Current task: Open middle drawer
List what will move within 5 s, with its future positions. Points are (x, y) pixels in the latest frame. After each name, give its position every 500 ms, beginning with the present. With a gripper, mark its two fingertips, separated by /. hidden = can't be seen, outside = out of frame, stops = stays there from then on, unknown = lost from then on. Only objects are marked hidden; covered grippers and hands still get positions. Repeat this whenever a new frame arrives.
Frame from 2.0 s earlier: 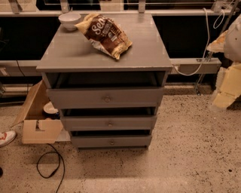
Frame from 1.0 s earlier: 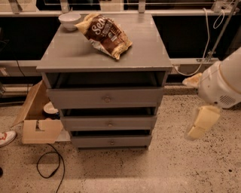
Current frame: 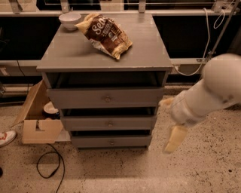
robot gripper: (159, 104)/(166, 152) (142, 115)/(150, 157) (130, 124)/(137, 161) (132, 121)/(138, 156) (136, 118)/(139, 148) (138, 115)/(140, 142) (137, 113)/(138, 139) (135, 113)/(136, 135) (134, 117)/(134, 128) (134, 120)/(134, 128) (134, 121)/(134, 130)

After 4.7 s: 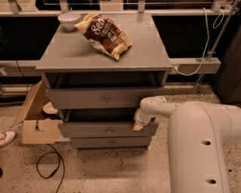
gray wooden drawer: (108, 123) (108, 123) (108, 123) (108, 123) (108, 123) (108, 125) (108, 129) (108, 132) (108, 132) stops
robot gripper: (134, 121)/(134, 130) (134, 122)/(134, 130) (133, 121)/(134, 134) (132, 119)/(133, 139) (131, 118)/(133, 145) (130, 122)/(131, 143) (130, 129)/(131, 144) (130, 136)/(131, 145) (129, 137)/(130, 147) (129, 140)/(130, 150) (130, 141)/(131, 151)

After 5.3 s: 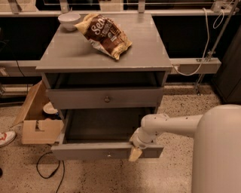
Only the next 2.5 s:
robot gripper: (130, 140)/(131, 161) (131, 135)/(132, 165) (132, 139)/(133, 163) (133, 144)/(133, 155) (133, 146)/(134, 153) (133, 146)/(134, 153)

